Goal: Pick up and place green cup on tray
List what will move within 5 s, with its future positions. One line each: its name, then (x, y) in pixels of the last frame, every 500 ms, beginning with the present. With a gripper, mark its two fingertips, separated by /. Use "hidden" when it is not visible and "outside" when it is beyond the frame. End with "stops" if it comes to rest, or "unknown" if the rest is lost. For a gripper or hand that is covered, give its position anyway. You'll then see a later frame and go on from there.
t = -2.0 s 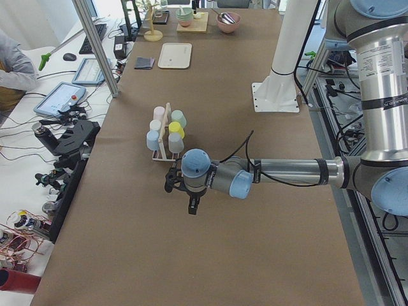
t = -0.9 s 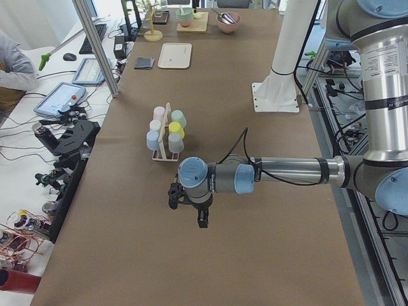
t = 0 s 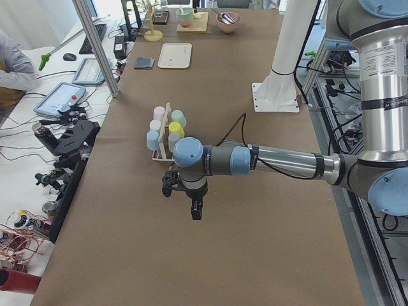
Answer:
robot's left gripper: (199, 217)/(201, 195) (201, 217)/(203, 195) (200, 216)/(203, 195) (194, 195)/(201, 176) (184, 162)/(195, 149) (180, 131)/(192, 121) (177, 113)/(190, 104) (184, 101)/(198, 99) (179, 100)/(196, 103) (177, 102)/(194, 107) (175, 107)/(191, 113)
robot's right gripper: (196, 14)/(199, 9) (197, 14)/(199, 9) (197, 14)/(200, 9) (197, 14)/(200, 9) (196, 15)/(198, 10) (191, 24)/(193, 19) (183, 35)/(185, 29) (177, 42)/(179, 36) (178, 44)/(179, 39) (180, 46)/(180, 42) (180, 47)/(180, 43)

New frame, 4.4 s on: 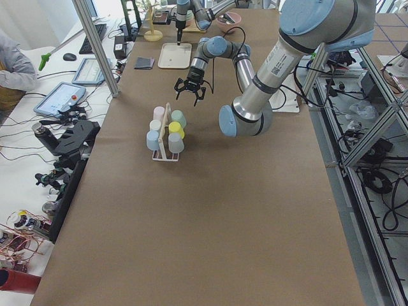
cream rectangular tray: (175, 55) (175, 55) (175, 55) (175, 55) (175, 55) (174, 54) (173, 53) (168, 50) (165, 50) (164, 58) (164, 71)
robot's left gripper: (178, 101)/(194, 107) (175, 107)/(191, 113) (179, 103)/(193, 110) (178, 103)/(191, 110) (177, 108)/(191, 115) (176, 109)/(188, 117) (174, 111)/(186, 119) (173, 114)/(184, 122) (171, 115)/(182, 123) (168, 117)/(179, 125) (168, 119)/(177, 125)
robot's right gripper: (179, 46)/(180, 42) (180, 47)/(180, 43) (180, 47)/(181, 44) (181, 47)/(181, 44) (181, 47)/(181, 45) (180, 45)/(180, 45) (177, 41)/(177, 41) (173, 37)/(173, 37) (170, 37)/(170, 37) (169, 45)/(169, 45) (171, 60)/(171, 60)

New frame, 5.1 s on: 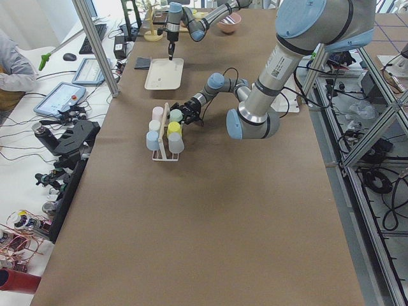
green cup: (176, 118) (177, 111) (182, 105) (193, 99) (196, 96) (196, 92) (189, 82) (181, 74) (176, 69) (176, 73) (179, 76)
cream rectangular tray: (164, 74) (163, 77) (164, 80) (171, 88) (172, 89) (173, 90) (171, 91) (171, 92) stops
robot's left gripper: (168, 119)/(177, 125) (169, 113)/(178, 119) (173, 102)/(182, 107) (185, 100)/(196, 106) (192, 101)/(201, 104) (191, 97)/(197, 98) (184, 88)/(188, 85) (175, 78)/(178, 72) (171, 79)/(175, 72) (174, 81)/(177, 74) (175, 84)/(178, 78)
robot's right gripper: (172, 62)/(172, 62) (173, 65)/(173, 65) (175, 70)/(175, 69) (179, 74)/(179, 74) (180, 76)/(180, 76) (179, 76)/(179, 76) (178, 77)/(178, 77) (178, 78)/(179, 77) (177, 76)/(180, 73) (171, 60)/(174, 56) (177, 39)/(179, 32)

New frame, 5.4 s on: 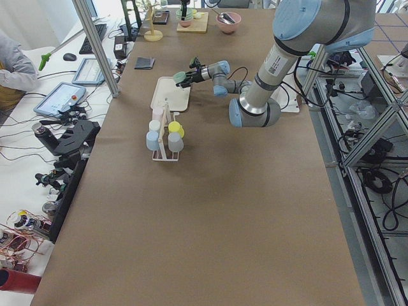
green cup: (181, 79) (174, 81) (168, 83) (168, 85) (170, 86) (172, 86) (175, 87) stops
robot's left gripper: (176, 85)/(179, 80) (172, 87)/(175, 81) (163, 90)/(166, 84) (164, 92)/(166, 85) (167, 93)/(168, 87) (168, 94)/(169, 87) (171, 94)/(173, 85) (173, 88)/(175, 79) (172, 84)/(176, 75) (167, 72)/(173, 64) (144, 74)/(153, 66)
robot's right gripper: (183, 21)/(183, 13) (186, 8)/outside outside outside outside outside outside outside outside outside (195, 1)/outside

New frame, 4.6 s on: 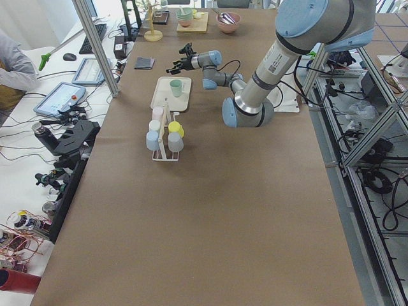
robot's left gripper: (165, 71)/(172, 64) (140, 76)/(149, 68) (127, 98)/(137, 89) (123, 146)/(132, 131) (143, 197)/(151, 176) (180, 225)/(185, 201) (186, 232)/(192, 207) (188, 236)/(192, 213) (188, 235)/(188, 210) (181, 232)/(183, 208) (179, 231)/(181, 207)
robot's right gripper: outside (195, 1)/outside (193, 4)/outside stops

